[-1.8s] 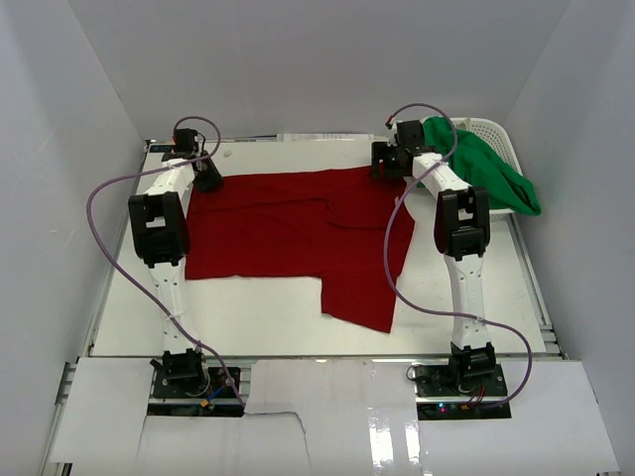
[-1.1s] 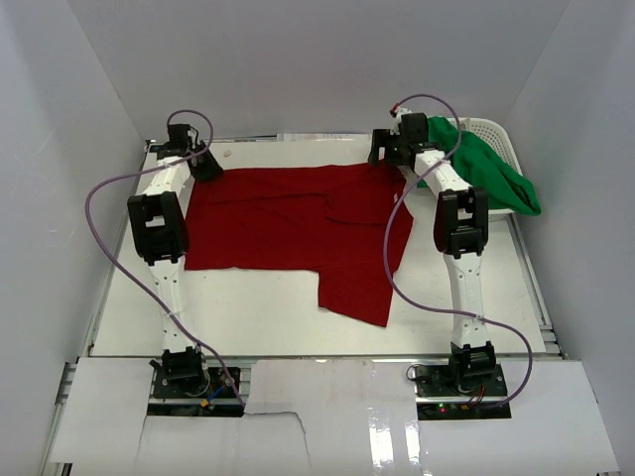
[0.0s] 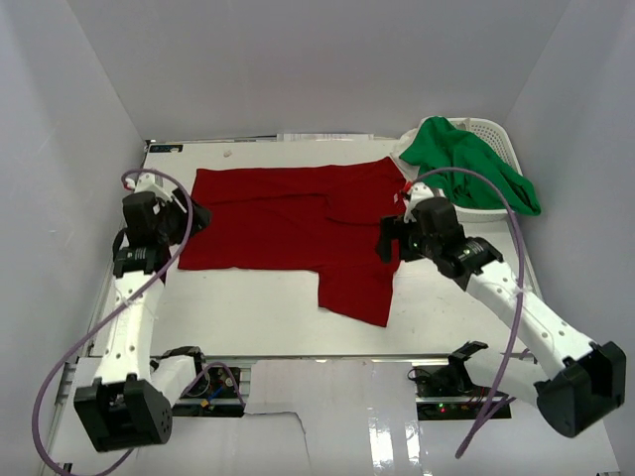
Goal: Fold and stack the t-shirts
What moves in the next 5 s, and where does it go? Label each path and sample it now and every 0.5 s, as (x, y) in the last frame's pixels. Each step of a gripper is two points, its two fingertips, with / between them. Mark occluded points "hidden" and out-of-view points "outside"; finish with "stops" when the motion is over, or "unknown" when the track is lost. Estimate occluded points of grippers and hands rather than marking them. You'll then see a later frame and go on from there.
robot's left gripper: (190, 222)/(210, 211) (190, 246)/(213, 234) (192, 249)/(215, 236) (190, 249)/(213, 235) (188, 249)/(212, 235) (185, 261)/(207, 241) (182, 280)/(192, 258) (176, 280)/(184, 260) (176, 276)/(184, 257) (180, 268)/(183, 261) (185, 264)/(185, 264)
robot's right gripper: (376, 246)/(406, 240) (372, 309)/(399, 305) (370, 324)/(393, 323) (370, 318)/(382, 318) (377, 320)/(384, 320) (380, 321)/(381, 321) (379, 321)/(380, 321) (379, 321)/(380, 321) (379, 321)/(380, 321) (379, 322)/(380, 322) (380, 316)/(380, 316)

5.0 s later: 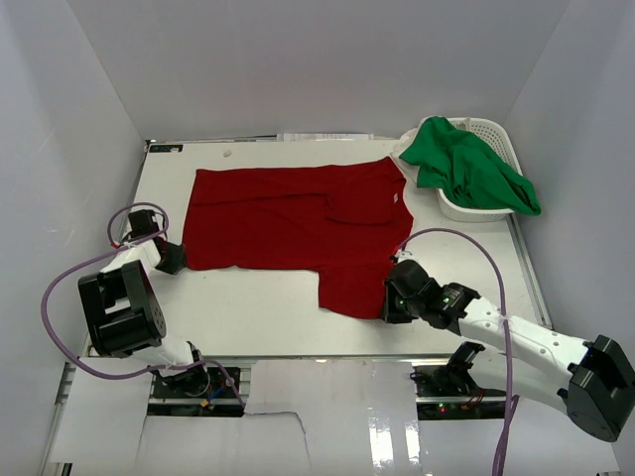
red t-shirt: (303, 230) (302, 226) (300, 220) (297, 214) (296, 207) (297, 203) stops
robot's left gripper: (185, 264)/(185, 264) (184, 262)/(184, 262) (178, 243)/(178, 243) (183, 238)/(183, 238) (183, 236)/(183, 236) (182, 233)/(182, 233) (179, 221)/(179, 221) (179, 214)/(179, 214) (181, 208)/(181, 208) (182, 200)/(182, 200) (187, 201)/(187, 201)
robot's right gripper: (379, 314)/(380, 314) (371, 289)/(372, 289) (376, 258)/(377, 258) (382, 223)/(382, 222) (382, 198)/(382, 198) (389, 183)/(390, 183) (387, 173)/(388, 173) (386, 173)/(387, 173) (386, 166)/(387, 166) stops

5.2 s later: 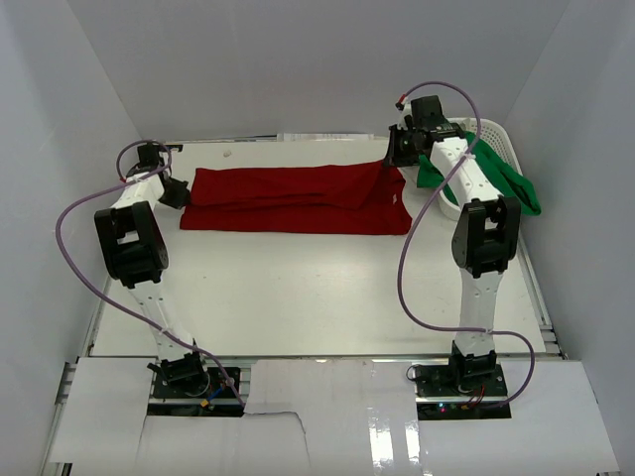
robot's left gripper: (189, 201)/(189, 201) (189, 196)/(189, 196) (191, 205)/(191, 204) (164, 185)/(170, 161) (244, 176)/(262, 166) (286, 209)/(303, 207) (314, 207)/(331, 207) (315, 219)/(329, 218) stops
robot's right gripper: (384, 164)/(385, 164) (385, 165)/(386, 165) (376, 156)/(393, 158) (374, 165)/(390, 167) (351, 188)/(367, 188) (350, 193)/(365, 196) (348, 201)/(361, 204) (349, 198)/(355, 200) (346, 190)/(346, 191) (333, 171)/(334, 171) (321, 157)/(331, 160)

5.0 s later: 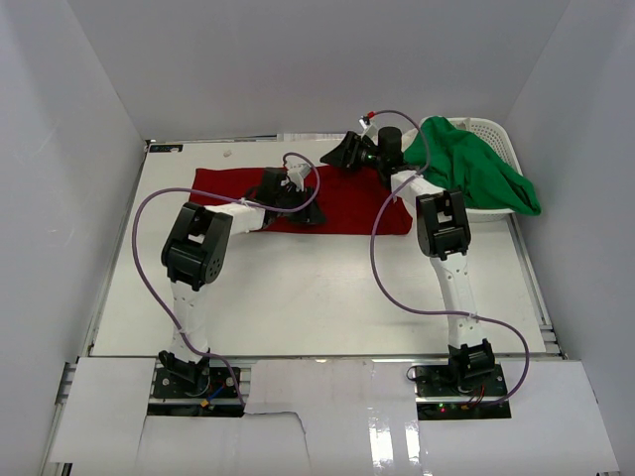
red t-shirt: (298, 198) (300, 198) (300, 198) (300, 198) (300, 198) (301, 196) (301, 201) (301, 206) (301, 215) (303, 236) (310, 246)
robot's left gripper: (316, 221)/(328, 221) (318, 222)/(331, 222) (255, 154)/(273, 151) (242, 176)/(261, 172) (241, 176)/(260, 173) (237, 183)/(254, 179) (234, 190)/(250, 185) (241, 211)/(255, 207) (252, 240)/(264, 236) (263, 275)/(279, 267) (281, 300)/(299, 292)
robot's right gripper: (322, 158)/(331, 161) (331, 149)/(347, 147) (341, 176)/(364, 175) (343, 216)/(369, 214) (344, 224)/(370, 221) (346, 218)/(371, 216) (346, 206)/(371, 205) (346, 192)/(369, 193) (349, 183)/(371, 185) (346, 178)/(366, 181) (337, 171)/(354, 176)

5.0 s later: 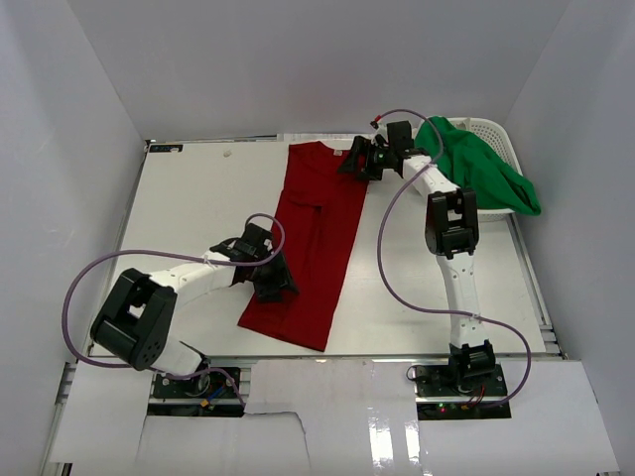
robot's left gripper: (282, 300)/(299, 292) (308, 313)/(325, 306) (313, 310)/(331, 302) (293, 281)/(311, 271) (266, 285)/(286, 278) (266, 304)/(285, 298) (271, 328)/(288, 321) (277, 343)/(294, 336) (277, 350)/(294, 343) (274, 354)/(291, 346) (281, 351)/(294, 345)
robot's right gripper: (337, 171)/(354, 176) (323, 167)/(338, 173) (324, 166)/(338, 172) (331, 164)/(346, 170) (356, 162)/(377, 160) (370, 294)/(389, 294) (372, 322)/(389, 323) (365, 336)/(378, 338) (364, 345)/(374, 347) (370, 347)/(370, 348) (370, 348)/(370, 348)

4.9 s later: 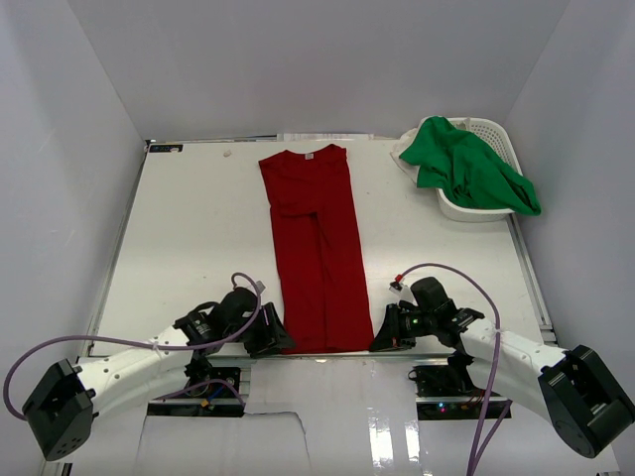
red t-shirt: (319, 251) (319, 251) (319, 251) (317, 247) (316, 243) (315, 235) (315, 227) (314, 222) (314, 220) stops
robot's left gripper: (279, 351)/(294, 344) (288, 351)/(294, 348) (288, 351)/(288, 351) (292, 334)/(292, 334) (290, 327)/(290, 327) (297, 304)/(297, 304) (284, 290)/(284, 290) (279, 281)/(279, 281) (276, 264)/(276, 264) (277, 249)/(277, 249) (275, 241)/(275, 241)
robot's right gripper: (370, 348)/(370, 348) (370, 347)/(370, 347) (370, 343)/(370, 343) (367, 328)/(367, 328) (363, 316)/(364, 316) (358, 298)/(359, 298) (364, 286)/(365, 286) (364, 271)/(364, 271) (359, 255)/(360, 255) (355, 241)/(356, 241) (355, 231)/(355, 231)

